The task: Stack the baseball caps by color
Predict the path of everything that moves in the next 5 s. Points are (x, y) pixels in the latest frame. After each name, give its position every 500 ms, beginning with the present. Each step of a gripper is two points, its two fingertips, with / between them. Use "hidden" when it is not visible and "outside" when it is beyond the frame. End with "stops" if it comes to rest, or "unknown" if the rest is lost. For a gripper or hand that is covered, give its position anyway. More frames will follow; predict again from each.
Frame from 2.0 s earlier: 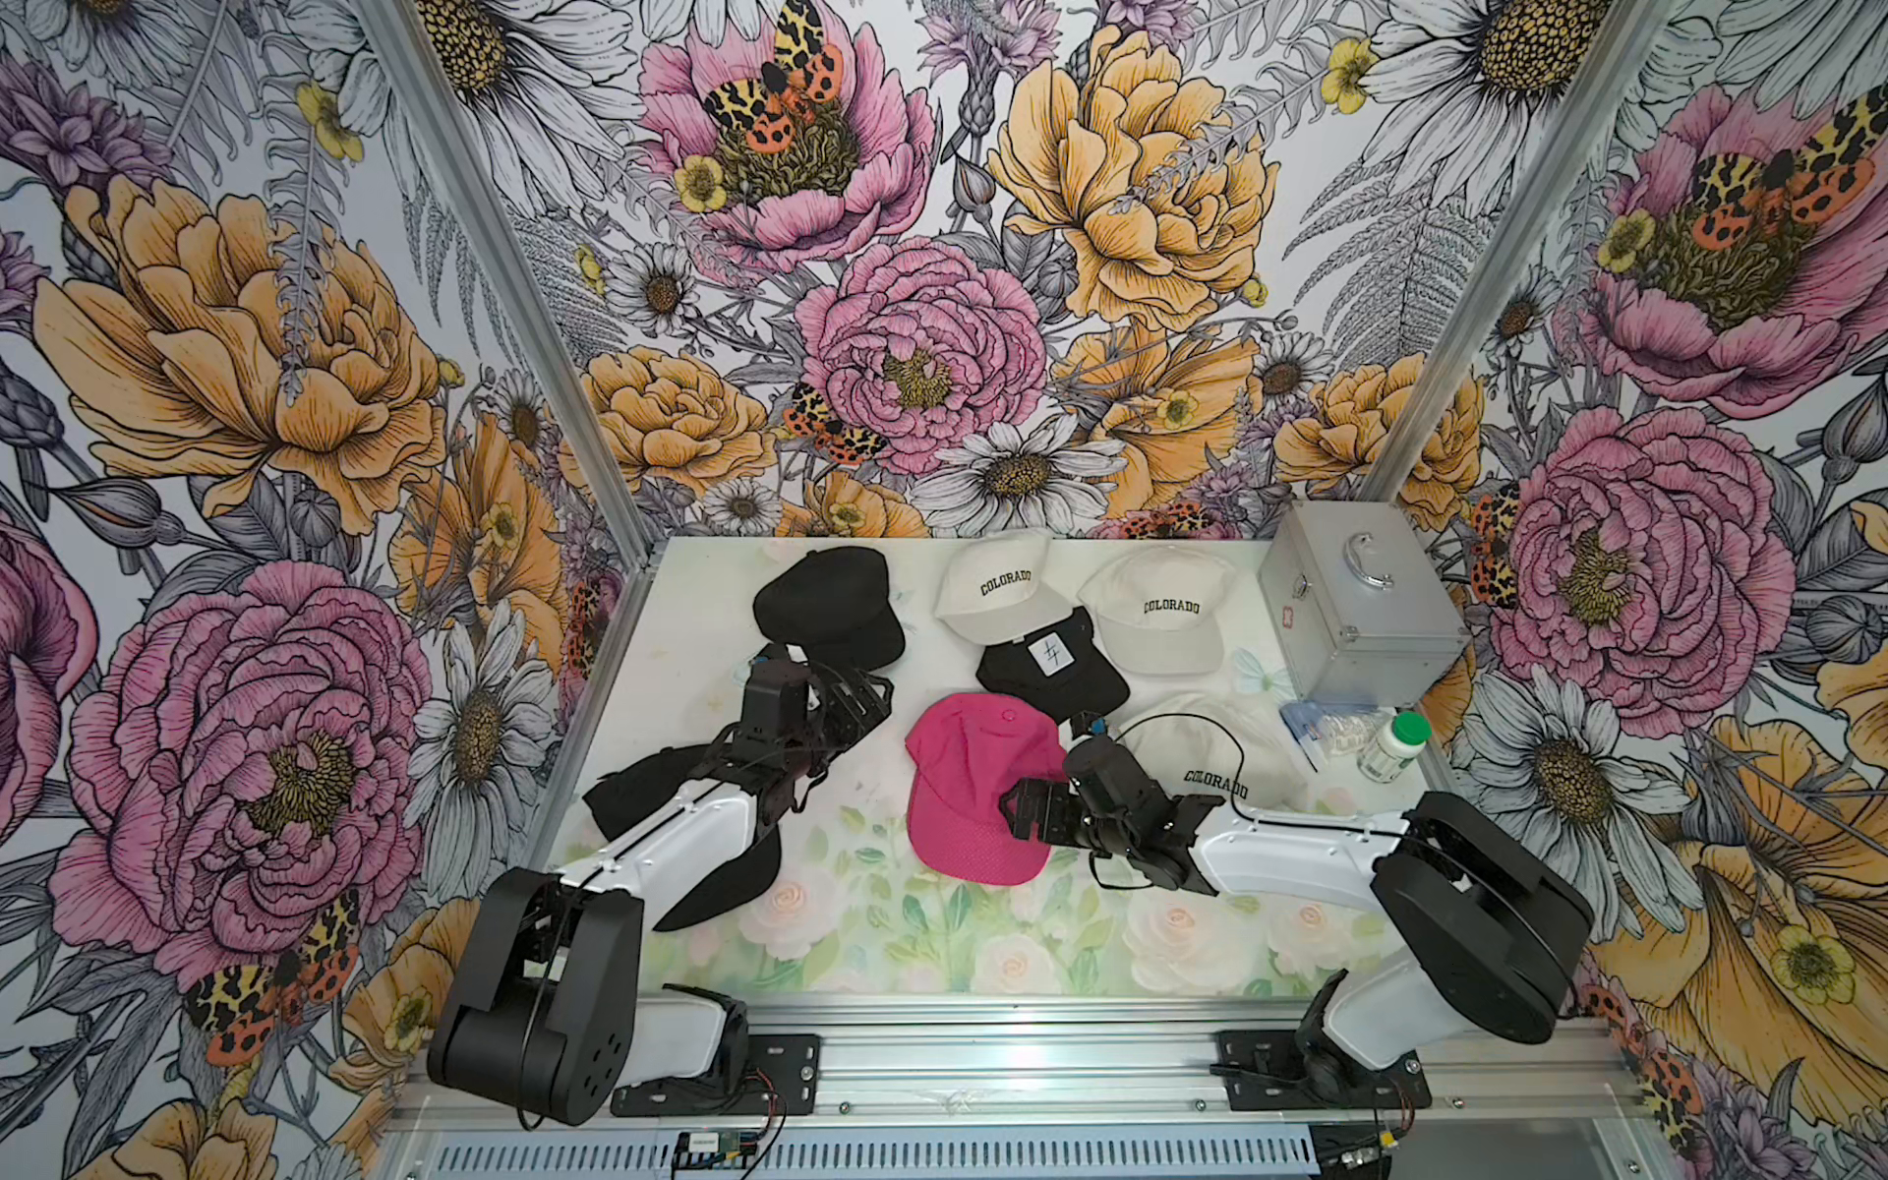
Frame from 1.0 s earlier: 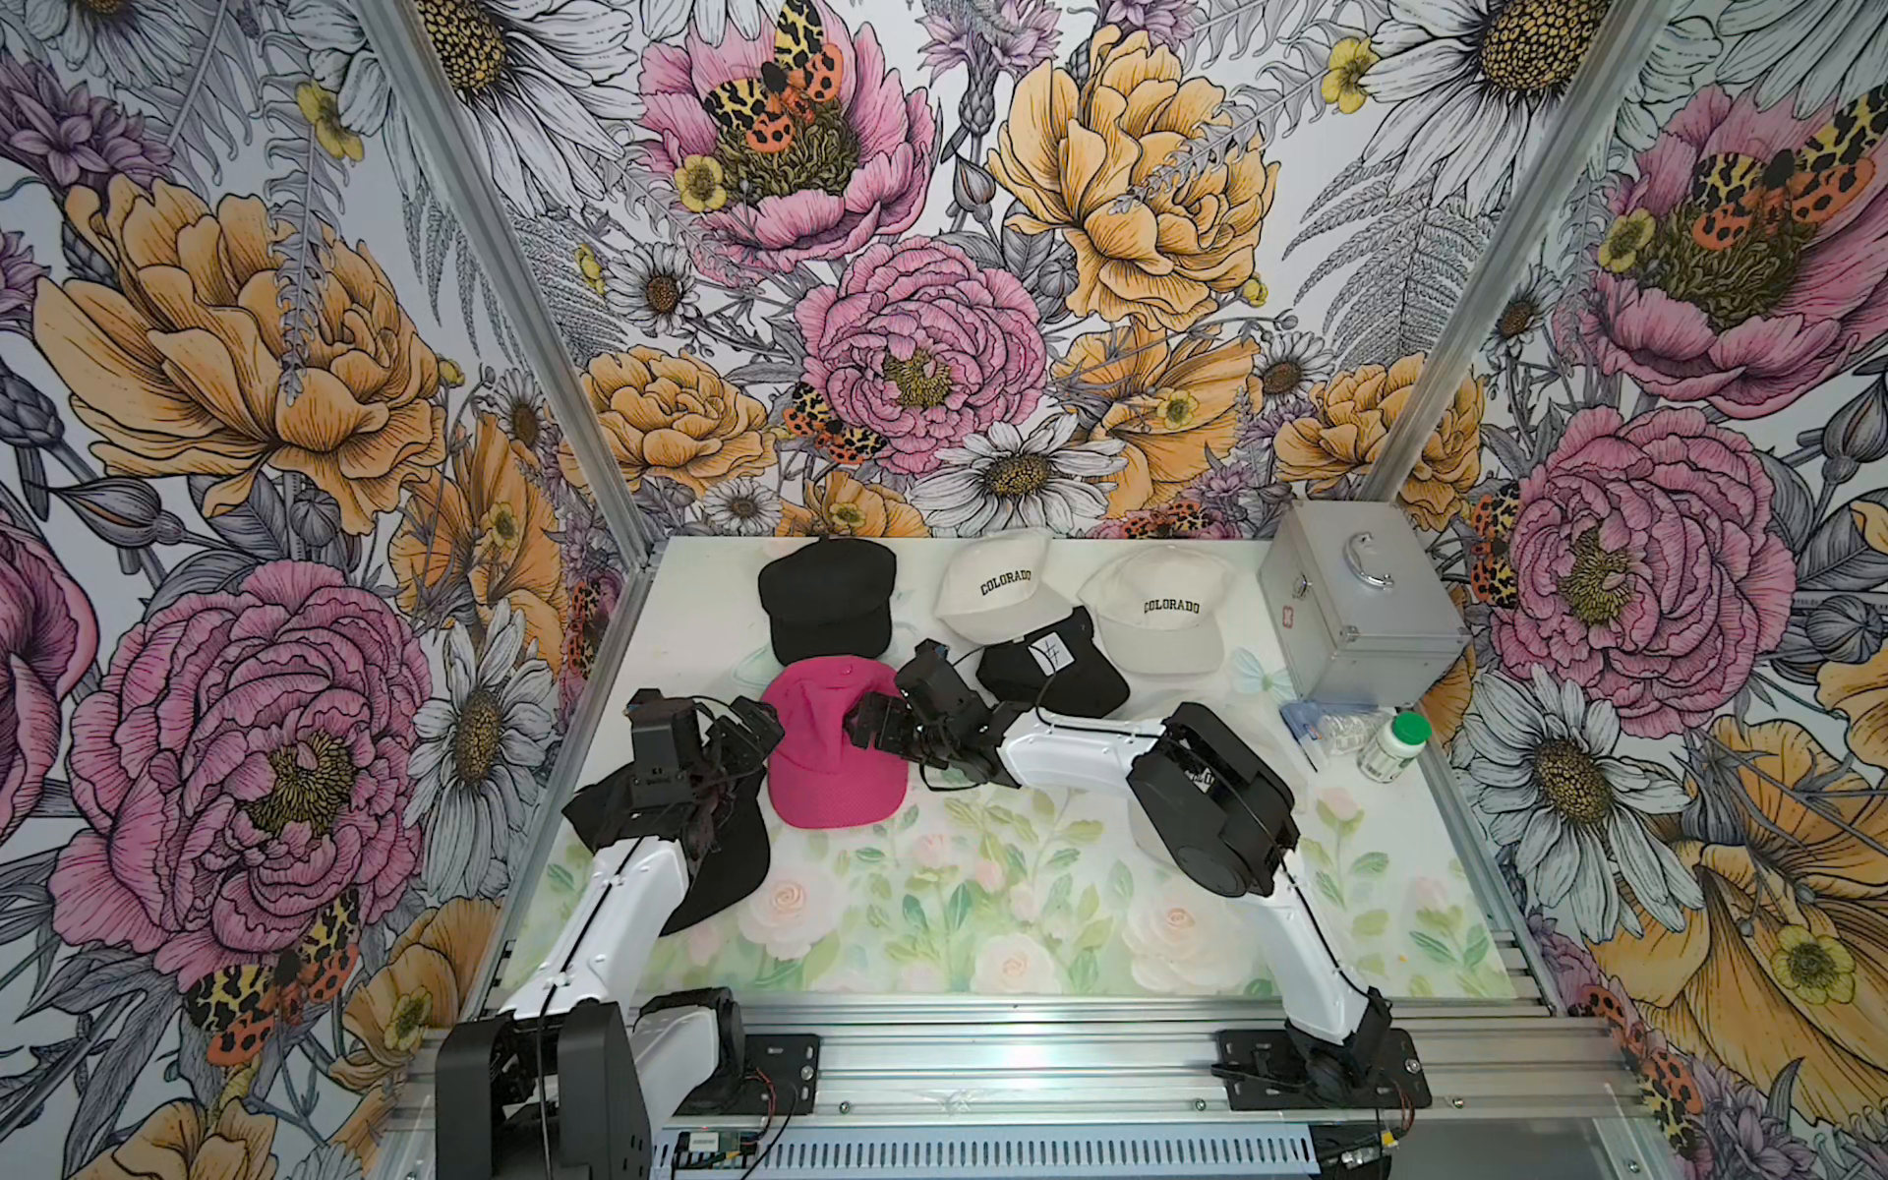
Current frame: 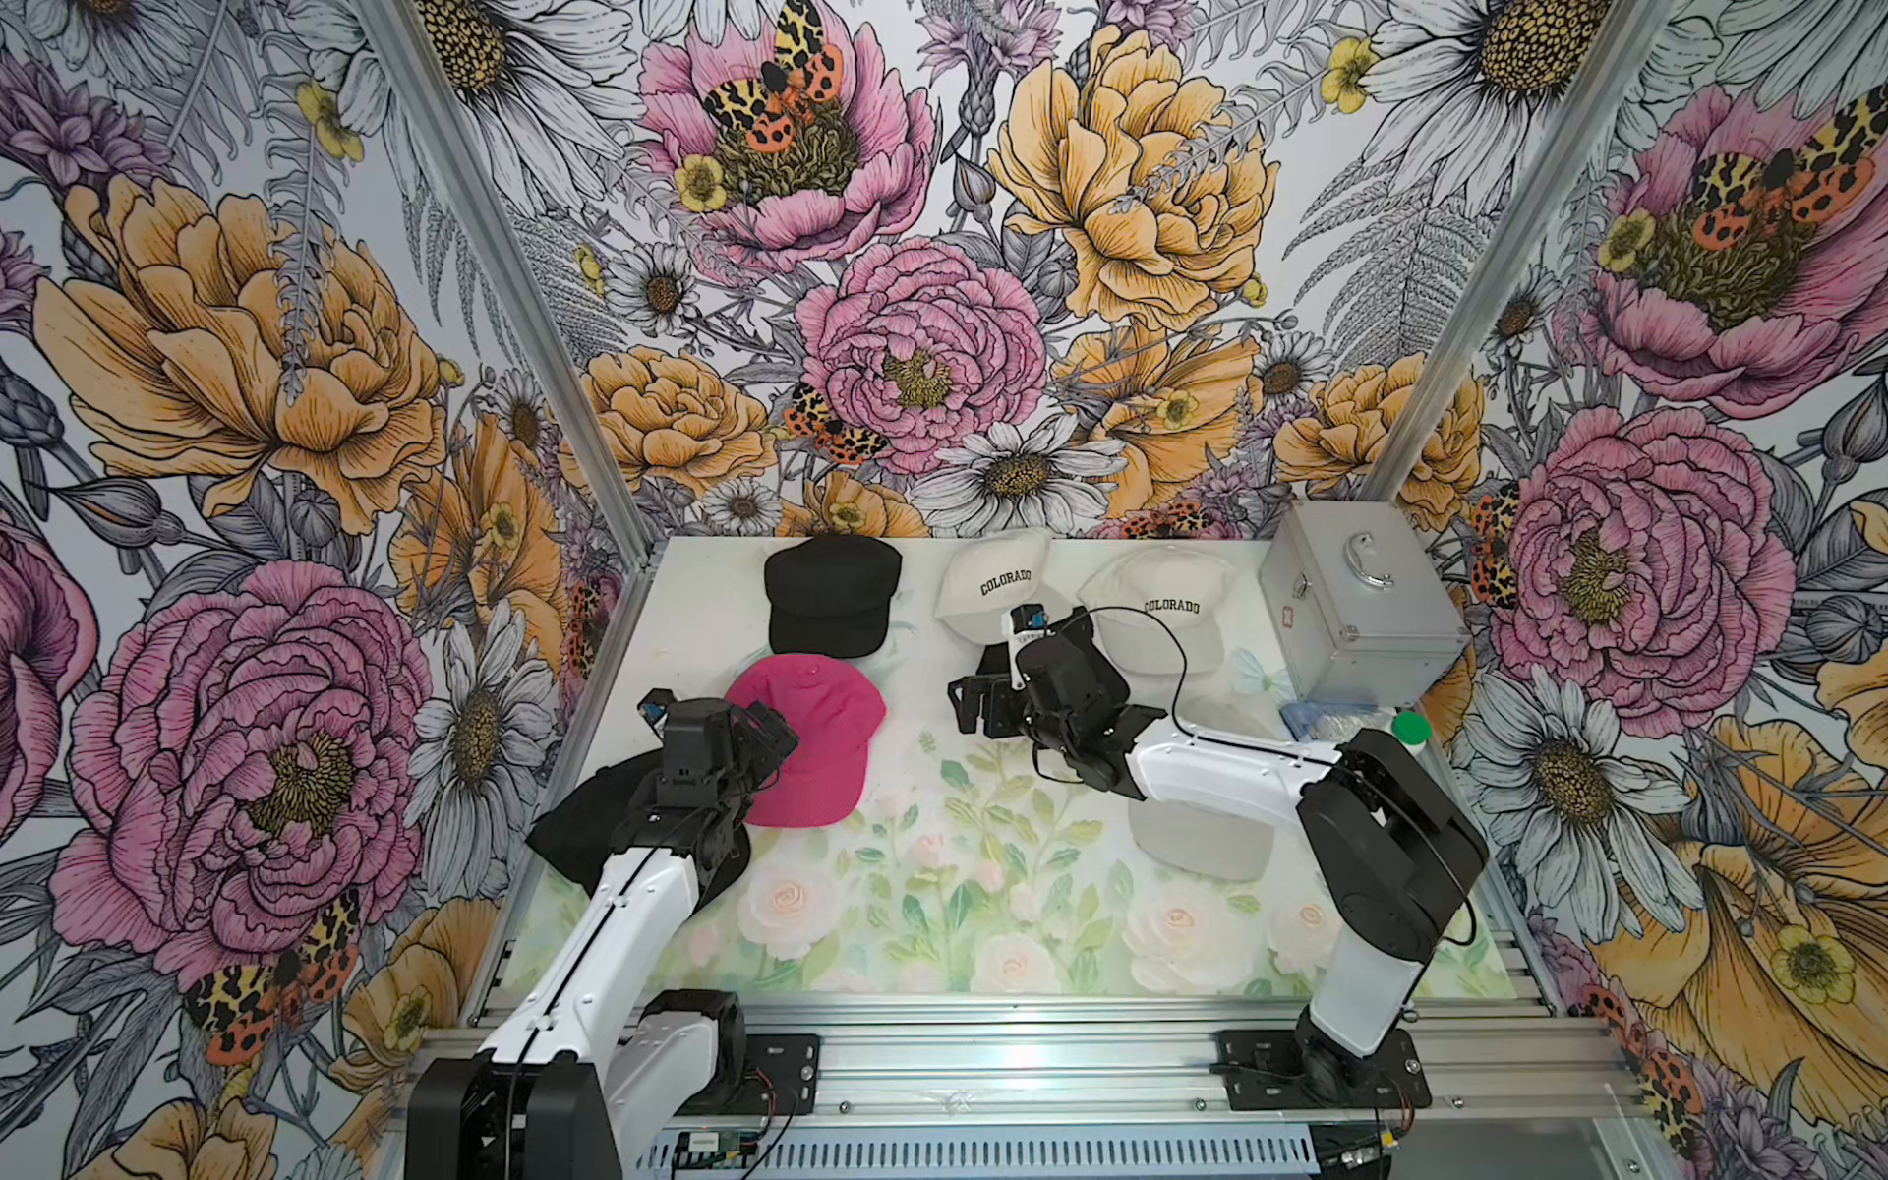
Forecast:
black cap with white patch: (1053, 670) (1047, 670) (1047, 670) (1044, 670) (1005, 667) (994, 650) (984, 620) (970, 605) (995, 628) (1008, 660) (1024, 686)
robot's left gripper: (724, 770)/(778, 717) (808, 743)/(868, 700) (849, 713)/(907, 673) (905, 713)/(958, 676) (955, 707)/(993, 665) (1018, 676)/(1023, 653) (1022, 658)/(1022, 656) (962, 645)/(963, 644) (956, 681)/(958, 683) (959, 705)/(960, 707) (973, 726)/(974, 729)
robot's right gripper: (948, 687)/(1011, 683) (1034, 714)/(1072, 658) (1096, 745)/(1099, 680) (1086, 712)/(1086, 679) (1053, 688)/(1054, 685) (1051, 676)/(1052, 673) (1048, 675)/(1067, 649) (1046, 676)/(1107, 630) (1076, 640)/(1135, 591) (1077, 646)/(1120, 582) (1068, 695)/(1084, 624)

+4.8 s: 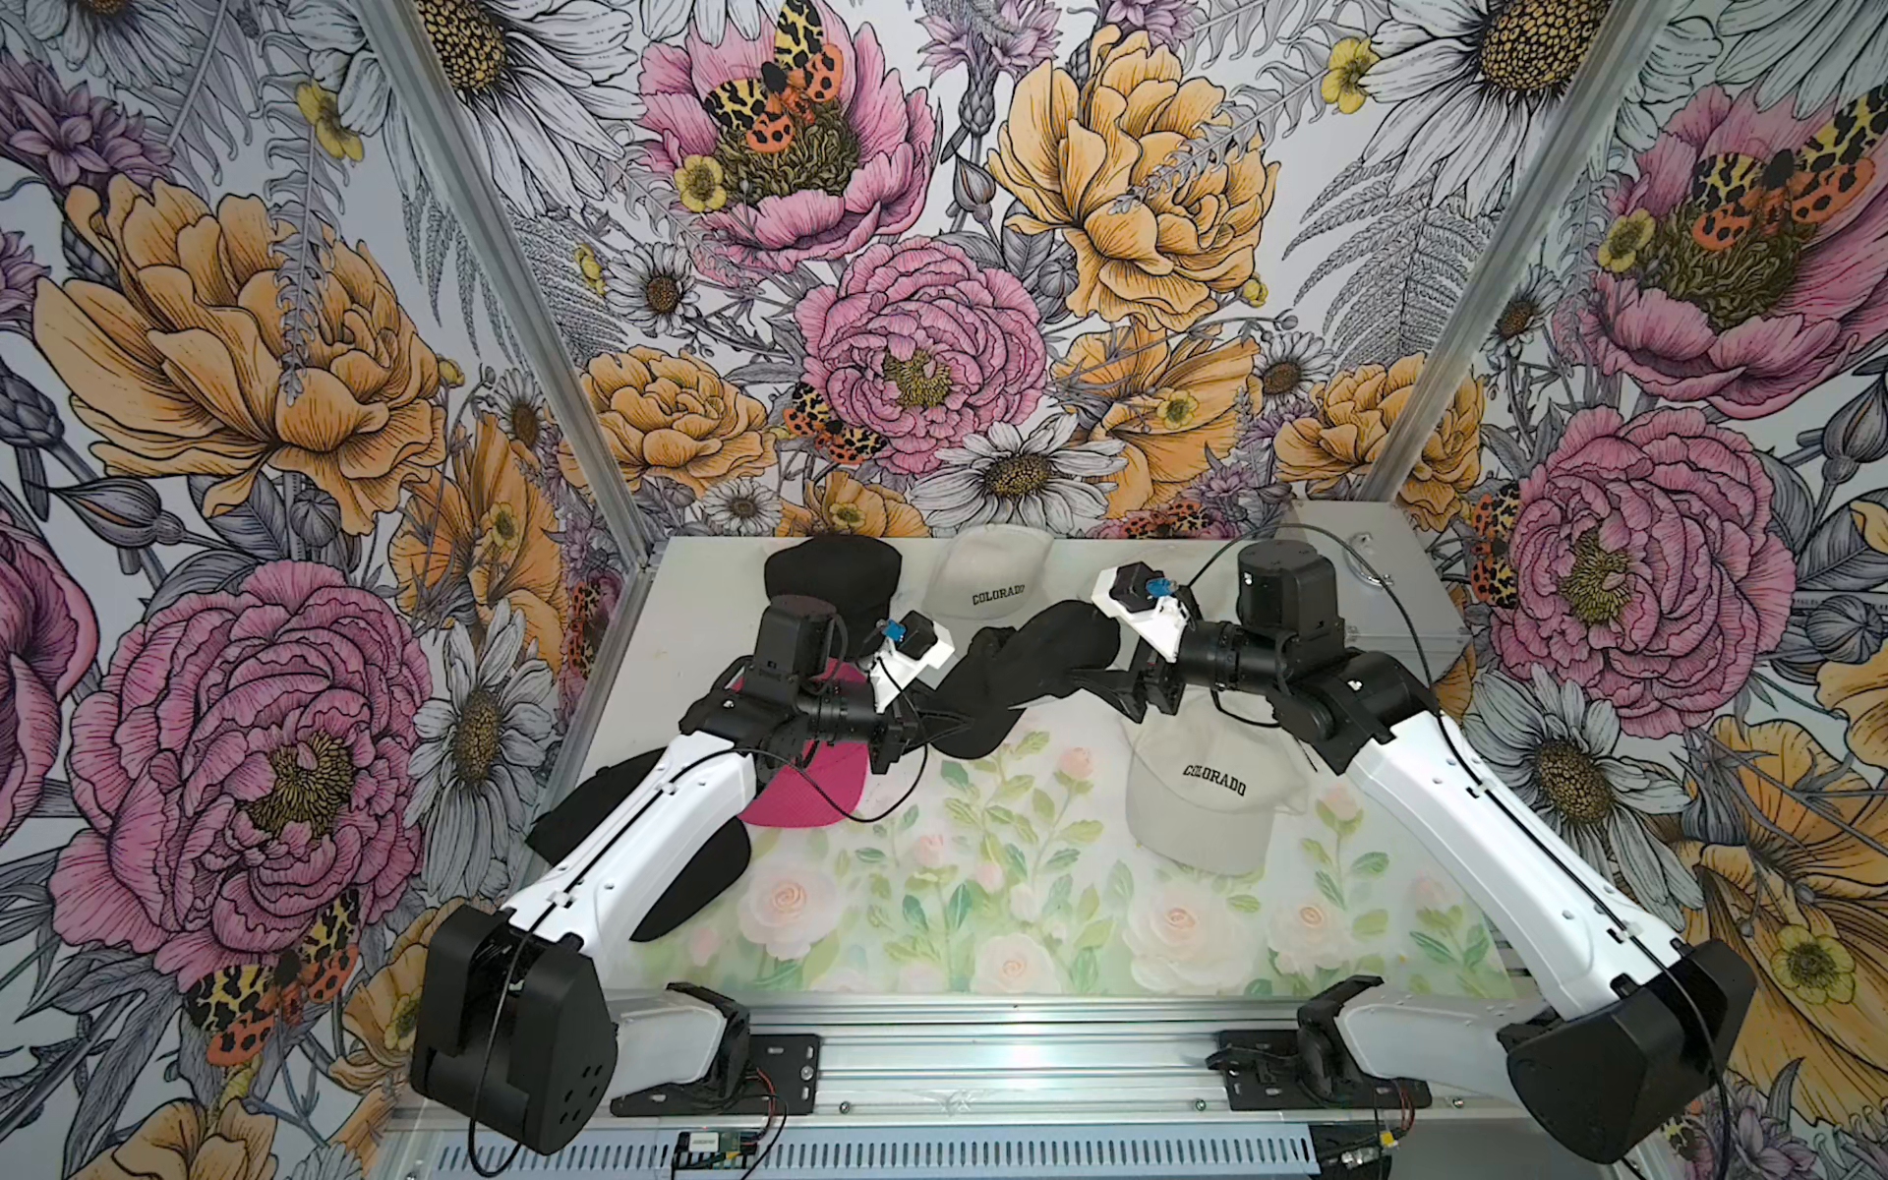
black cap with white patch: (1021, 676) (1030, 702) (1030, 687) (1021, 678) (1021, 678) (1033, 692) (1045, 706) (1043, 755) (1018, 794) (988, 793) (982, 794)
robot's left gripper: (971, 719)/(972, 722) (976, 736)/(977, 740) (980, 704)/(981, 707) (969, 698)/(969, 701) (969, 699)/(970, 702) (970, 699)/(971, 702) (973, 698)/(975, 703) (830, 650)/(901, 661) (788, 676)/(855, 649) (822, 730)/(886, 705) (862, 773)/(922, 748)
robot's right gripper: (1066, 672)/(1094, 603) (1066, 716)/(1070, 646) (1058, 729)/(1054, 687) (1071, 735)/(1068, 678) (1072, 717)/(1078, 652) (1082, 715)/(1081, 693) (1084, 710)/(1084, 707) (1079, 775)/(1079, 772) (1023, 774)/(1023, 772) (982, 742)/(983, 720) (976, 696)/(1011, 643)

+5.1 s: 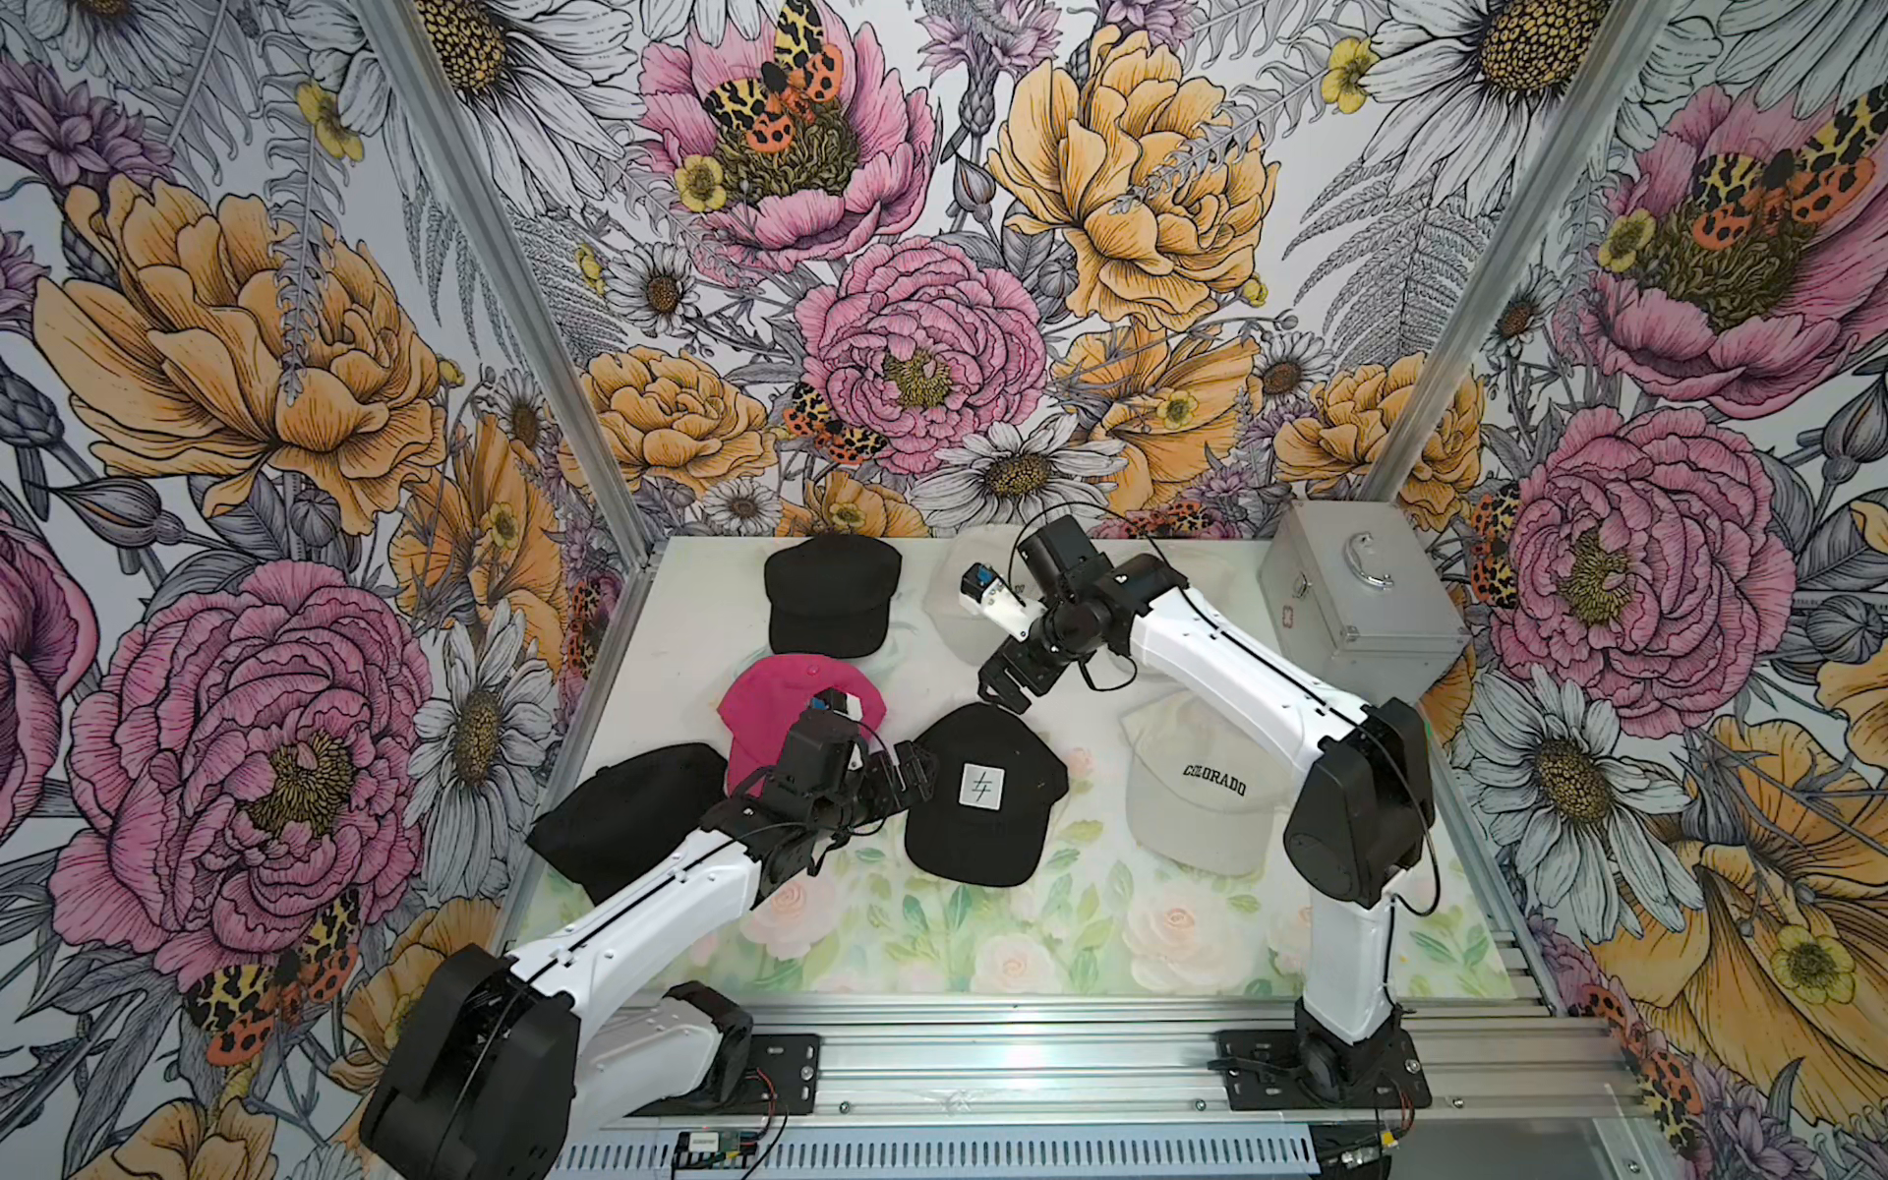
black cap with white patch: (982, 794) (988, 792) (996, 791) (999, 773) (998, 751) stops
robot's left gripper: (873, 787)/(934, 763) (901, 811)/(962, 789) (922, 824)/(981, 801) (935, 810)/(990, 780) (929, 777)/(980, 744) (910, 783)/(967, 753) (846, 720)/(903, 679) (756, 626)/(815, 587) (737, 600)/(785, 562) (761, 576)/(796, 536) (804, 562)/(805, 559)
robot's right gripper: (983, 694)/(1025, 643) (1038, 722)/(1104, 721) (1029, 784)/(1083, 800) (1008, 768)/(1060, 787) (1007, 732)/(1057, 754) (1030, 724)/(1083, 744) (1046, 696)/(1110, 698) (1056, 679)/(1122, 675) (1061, 682)/(1128, 680) (1053, 670)/(1120, 672) (1048, 672)/(1115, 675)

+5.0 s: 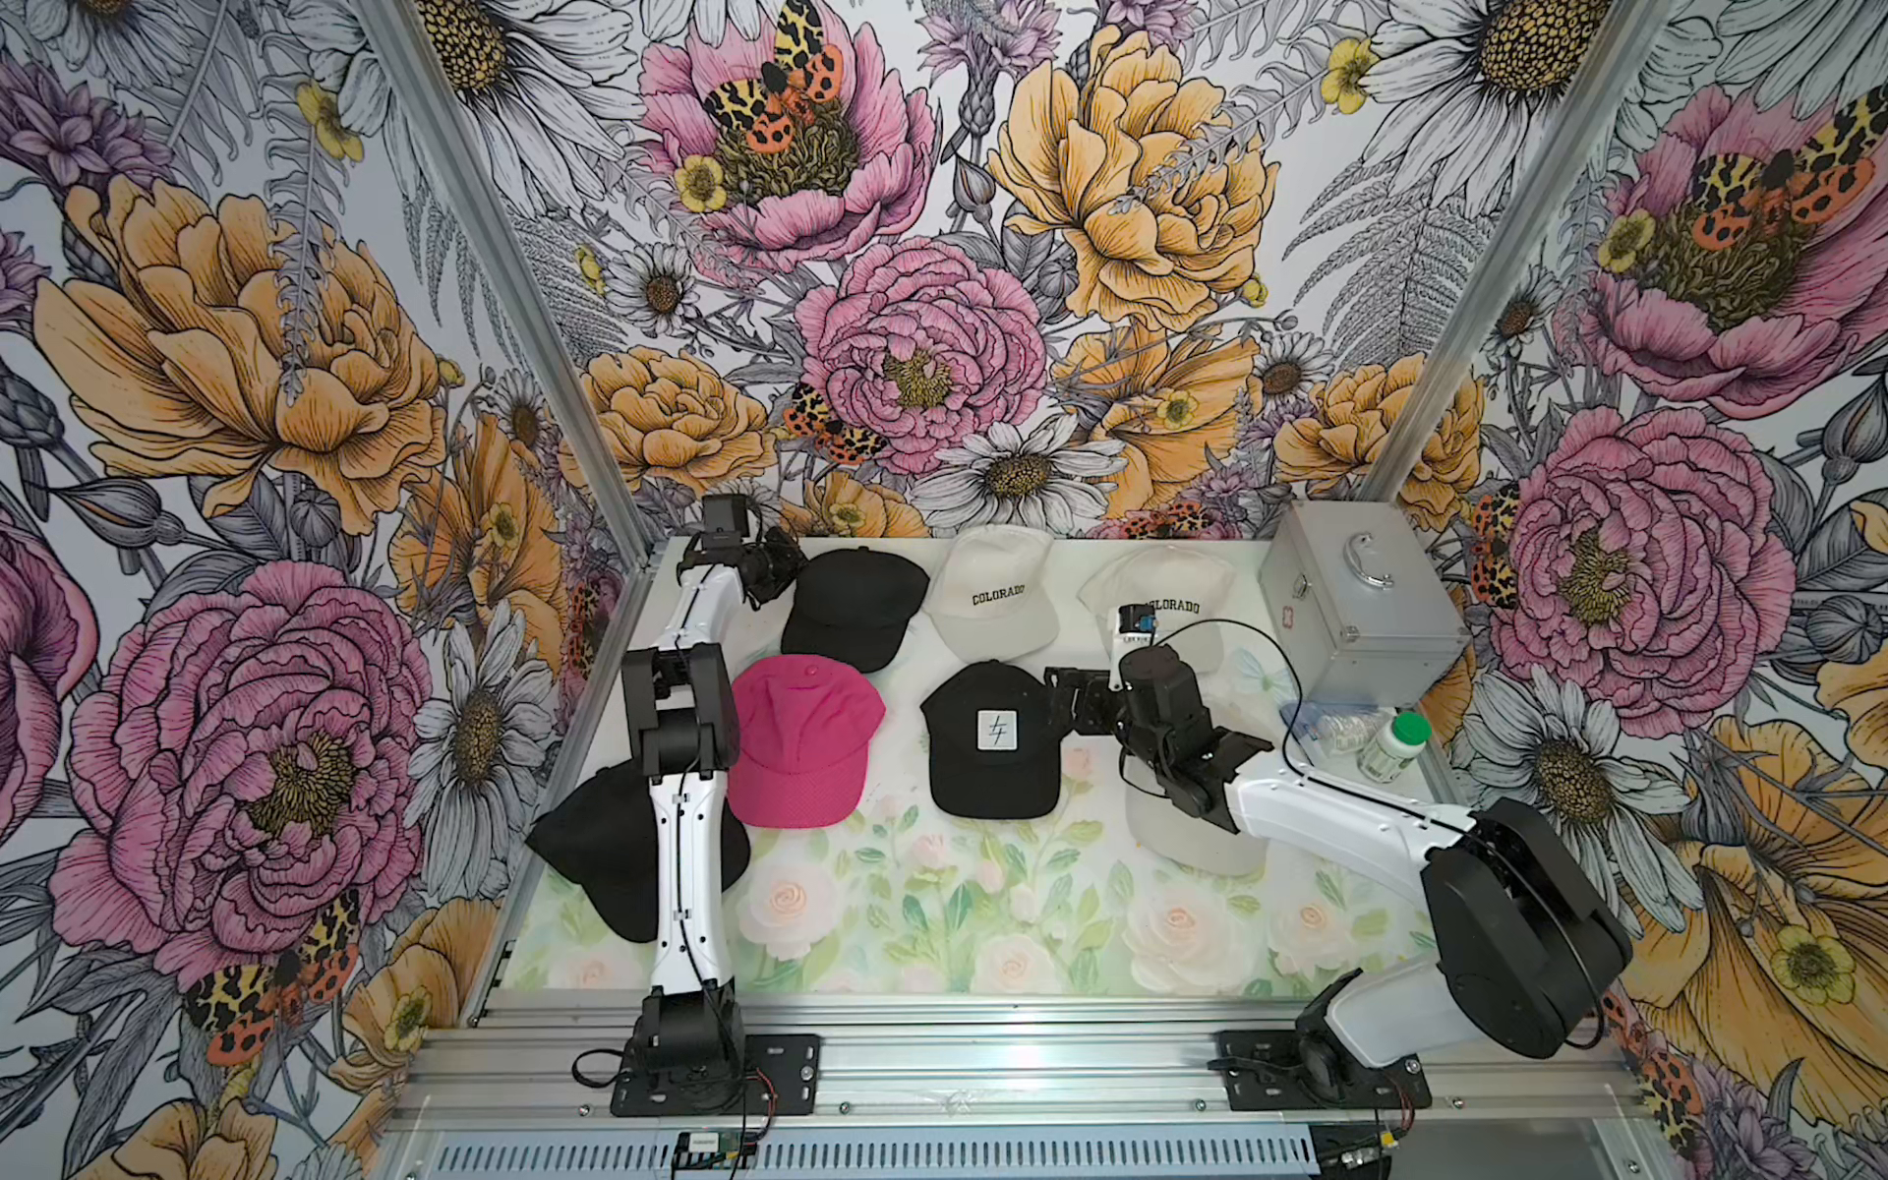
plain black cap: (853, 608) (846, 596) (887, 555) (922, 536) (1006, 582) (1046, 589) (1057, 586) (1061, 598) (1069, 610) (1092, 627) (1126, 600)
robot's left gripper: (802, 563)/(806, 557) (803, 554)/(804, 554) (846, 459)/(847, 459) (921, 453)/(922, 452) (1018, 491)/(1019, 491) (1083, 511)/(1084, 511) (1115, 513)/(1116, 513) (1104, 506)/(1105, 507) (1093, 505)/(1094, 505) (1052, 518)/(1085, 525) (945, 594)/(985, 578)
robot's right gripper: (1048, 671)/(1115, 674) (1050, 672)/(1117, 675) (1051, 640)/(1118, 642) (1083, 590)/(1137, 583) (1102, 587)/(1135, 585) (1123, 599)/(1156, 588) (1086, 657)/(1108, 632) (1093, 627)/(1105, 610) (1093, 617)/(1110, 595) (1103, 613)/(1104, 613) (1153, 576)/(1154, 576)

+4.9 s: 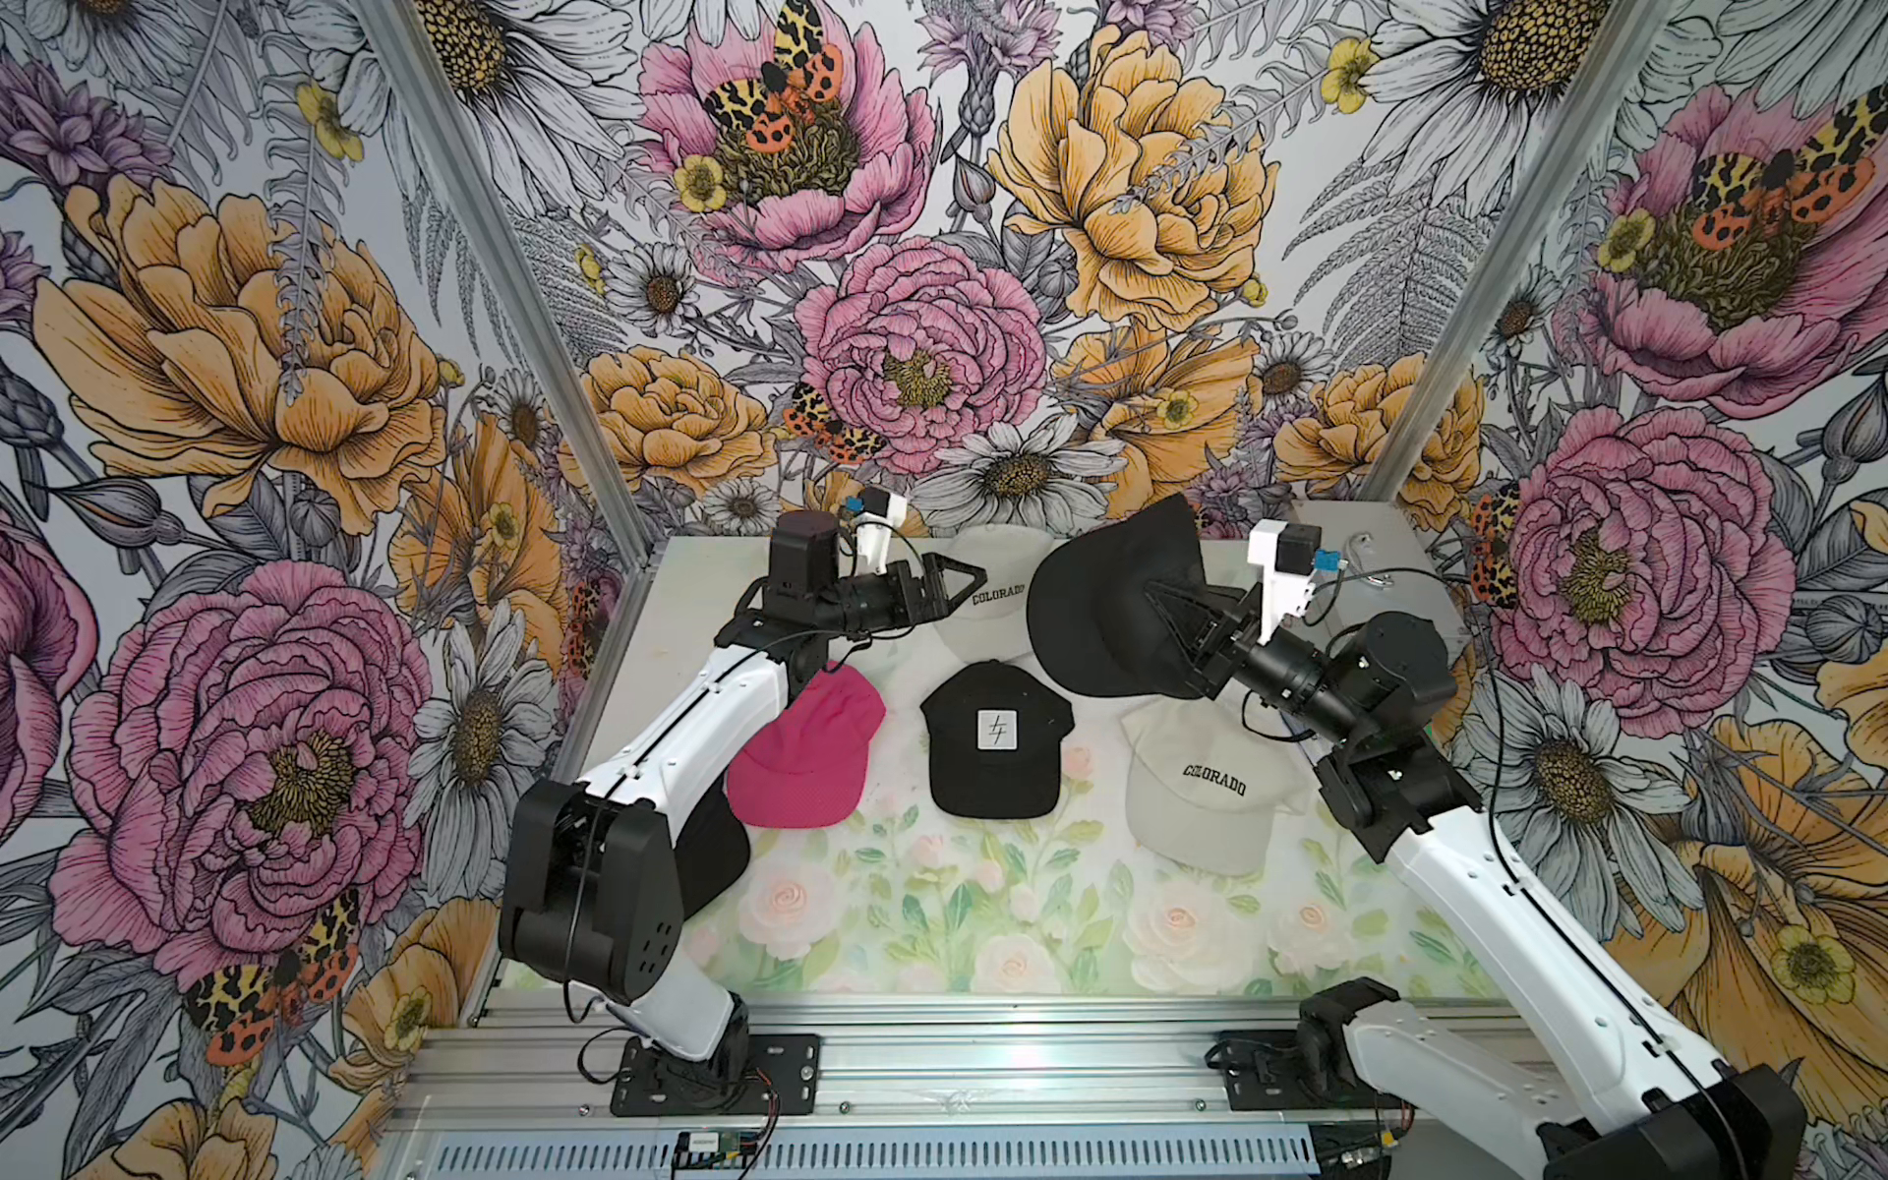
plain black cap: (1127, 602) (1122, 593) (1115, 589) (1096, 588) (1086, 586) (1064, 591) (1055, 599) (1052, 601) (1046, 597) (1036, 594) (1024, 604)
robot's left gripper: (944, 588)/(988, 576) (1019, 579)/(1038, 562) (1041, 579)/(1045, 564) (1019, 563)/(1020, 562) (1014, 563)/(1015, 562) (985, 561)/(985, 560) (987, 574)/(988, 574) (982, 573)/(982, 573) (980, 571)/(981, 571) (968, 564)/(969, 564) (960, 570)/(961, 570)
robot's right gripper: (1146, 585)/(1147, 584) (1154, 575)/(1155, 574) (1156, 569)/(1156, 568) (1120, 597)/(1134, 579) (1121, 599)/(1128, 579) (1114, 610)/(1117, 590) (1096, 589)/(1104, 574) (1101, 601)/(1103, 588) (1103, 617)/(1104, 606) stops

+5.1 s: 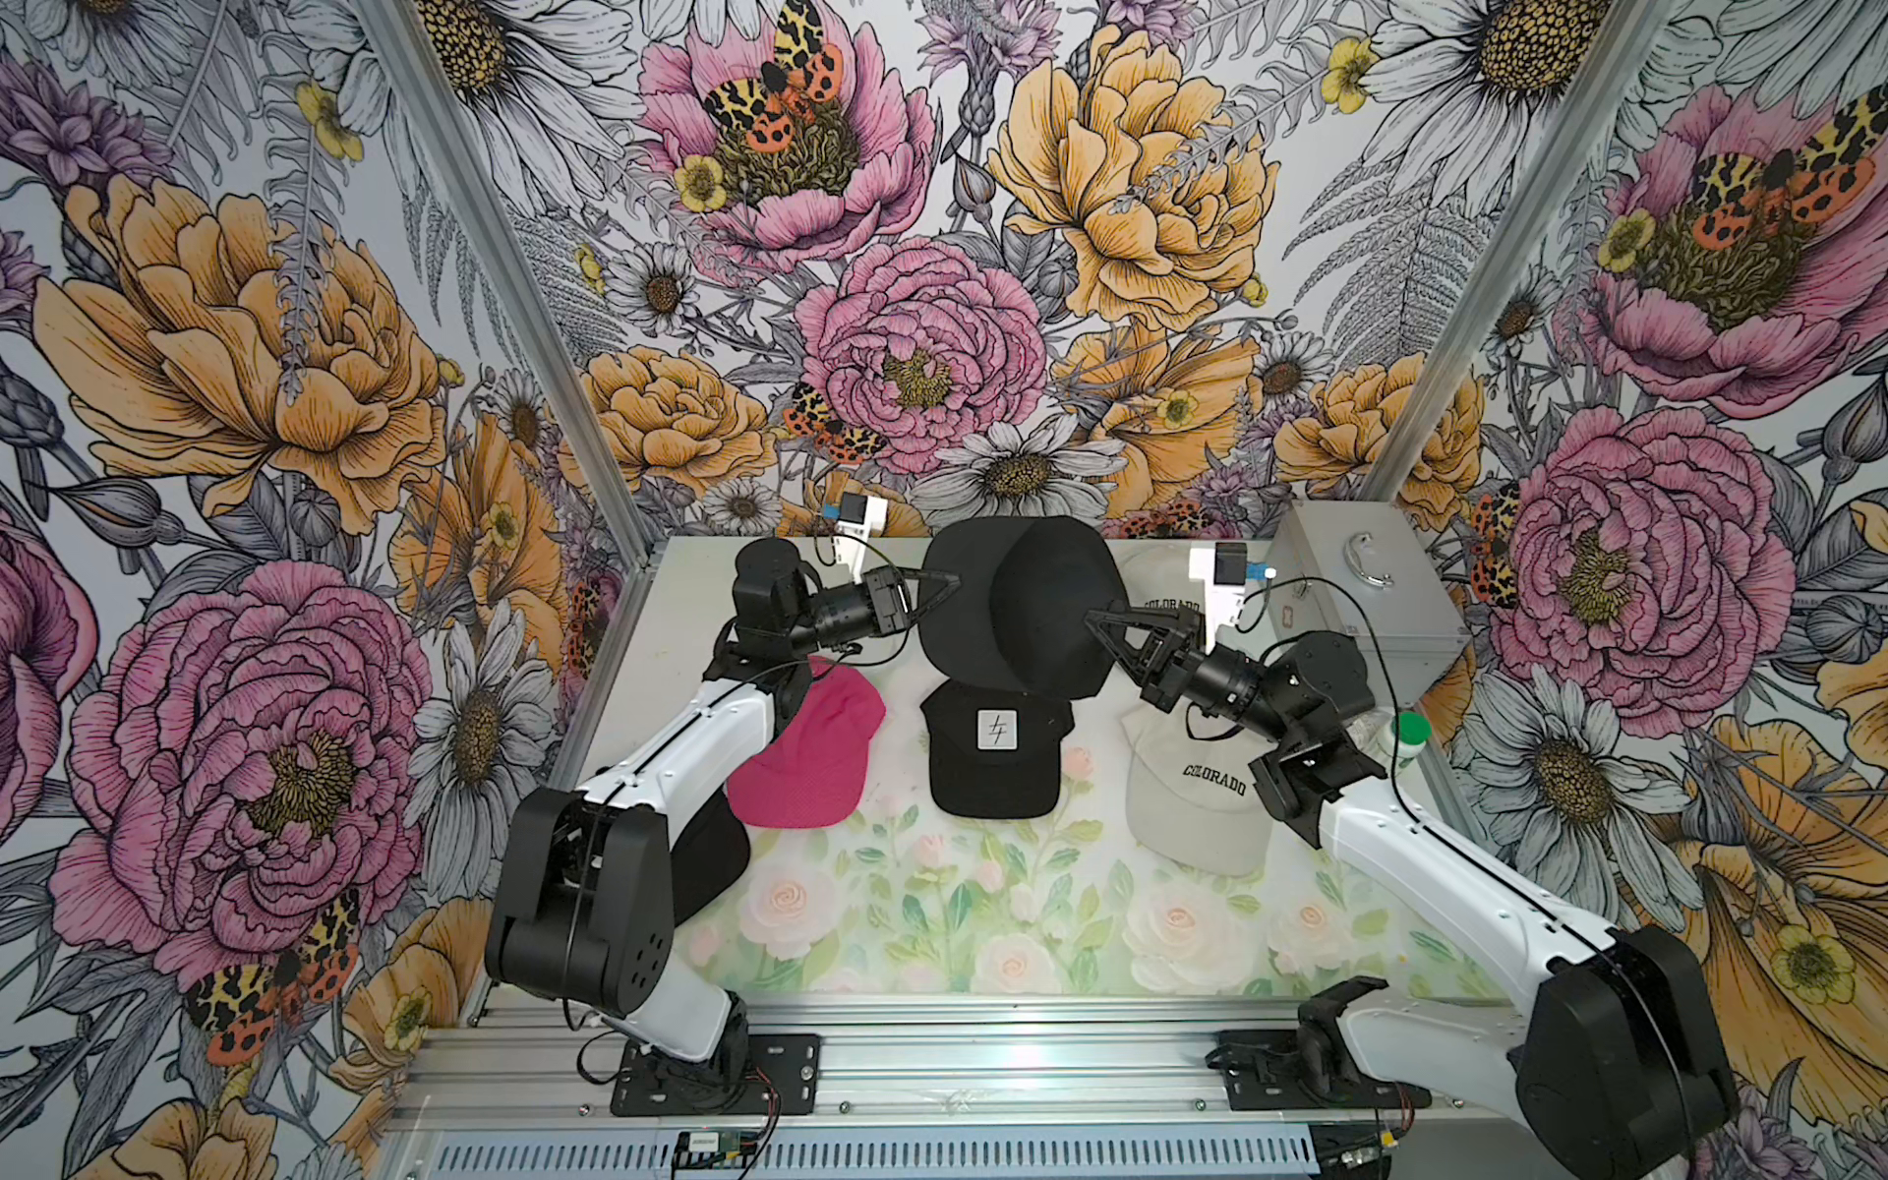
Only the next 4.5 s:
plain black cap: (1021, 608) (1068, 678) (1024, 779) (1009, 796) (1006, 790) (1002, 785) (998, 787) (994, 789) (994, 784) (1003, 758)
robot's left gripper: (956, 580)/(957, 579) (896, 589)/(937, 604) (985, 673)/(1001, 764) (1003, 731)/(1002, 806) (998, 779)/(998, 780) (987, 767)/(987, 769) (970, 741)/(970, 742) (958, 728)/(958, 730) (992, 691)/(992, 692) (978, 663)/(979, 664)
robot's right gripper: (1087, 612)/(1088, 610) (1053, 683)/(1054, 678) (1046, 796)/(1045, 789) (1042, 827)/(1039, 821) (1046, 825)/(1043, 818) (1050, 828)/(1043, 811) (1056, 847)/(1045, 815) (1063, 818)/(1062, 817) (1076, 776)/(1075, 775) (1078, 723)/(1078, 722)

